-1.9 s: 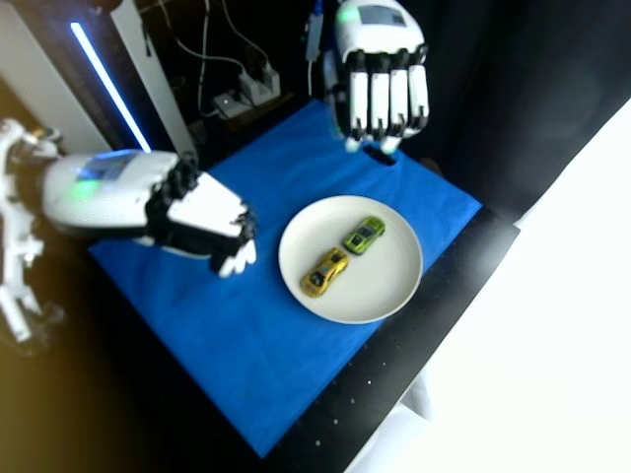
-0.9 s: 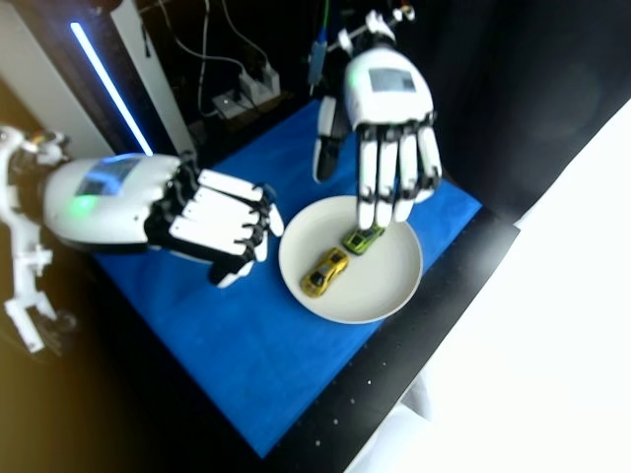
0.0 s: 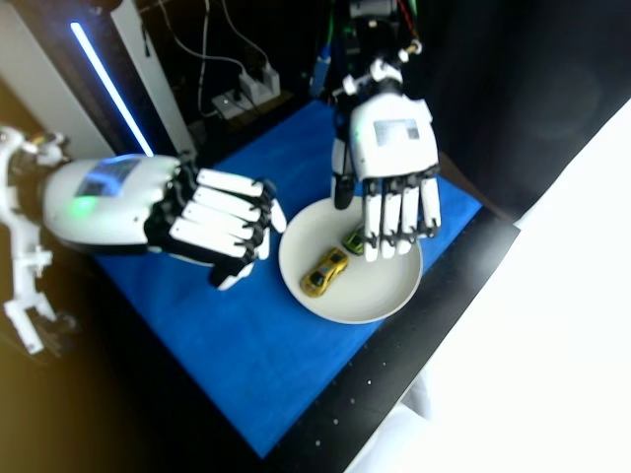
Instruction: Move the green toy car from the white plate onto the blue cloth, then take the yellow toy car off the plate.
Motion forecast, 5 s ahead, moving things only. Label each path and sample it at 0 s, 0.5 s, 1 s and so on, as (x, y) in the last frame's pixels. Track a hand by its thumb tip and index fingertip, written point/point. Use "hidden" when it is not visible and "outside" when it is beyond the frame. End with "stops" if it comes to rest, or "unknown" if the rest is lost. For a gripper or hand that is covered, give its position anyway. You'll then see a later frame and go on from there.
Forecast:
green toy car: (364, 236) (364, 236) (364, 236) (362, 235) (363, 235) (362, 234) (360, 219) (347, 185) (319, 157) (304, 149) (297, 158)
left robot hand: (217, 261)/(282, 229) (215, 260)/(274, 235) (218, 257)/(278, 234) (219, 260)/(279, 235) (217, 264)/(277, 238) (218, 264)/(277, 238) (218, 263)/(277, 237) (217, 262)/(275, 237) (217, 264)/(277, 241) (216, 264)/(276, 244) (215, 268)/(274, 247)
right robot hand: (340, 206)/(371, 259) (341, 212)/(370, 263) (344, 216)/(371, 266) (346, 221)/(371, 265) (353, 225)/(376, 257) (354, 224)/(376, 249) (352, 210)/(374, 231) (340, 179)/(355, 197) (312, 153)/(320, 170) (296, 144)/(303, 161) (274, 134)/(299, 168)

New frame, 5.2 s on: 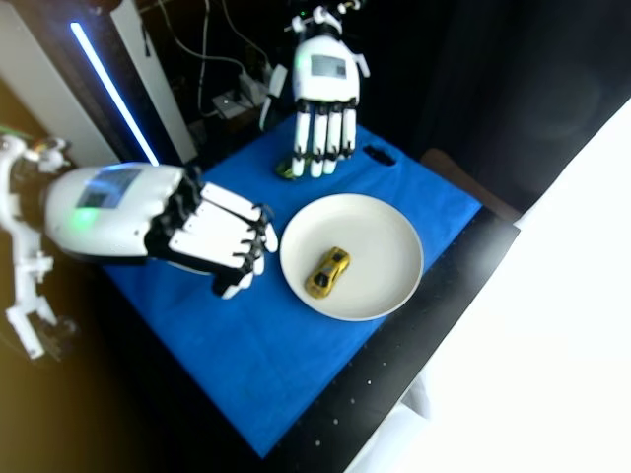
left robot hand: (215, 271)/(273, 248) (219, 263)/(271, 251) (241, 273)/(300, 262) (284, 274)/(341, 269) (308, 259)/(368, 262) (315, 254)/(378, 261) (315, 253)/(369, 263) (312, 255)/(365, 265) (316, 261)/(367, 270) (316, 268)/(362, 273) (316, 275)/(357, 277)
right robot hand: (262, 128)/(298, 173) (274, 124)/(319, 166) (298, 125)/(339, 155) (323, 127)/(341, 134) (327, 127)/(339, 129) (324, 127)/(337, 129) (326, 127)/(337, 129) (330, 128)/(339, 131) (324, 127)/(335, 129) (327, 126)/(337, 130) (329, 125)/(339, 130)

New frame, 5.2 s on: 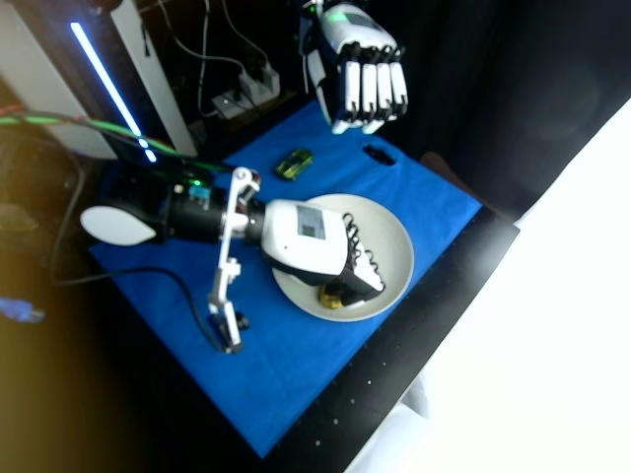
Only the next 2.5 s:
yellow toy car: (334, 283) (330, 281) hidden hidden hidden (220, 244)
left robot hand: (317, 278)/(355, 278) (313, 279)/(351, 276) (285, 282)/(323, 273) (236, 257)/(269, 246) (217, 236)/(271, 227) (202, 219)/(273, 211)

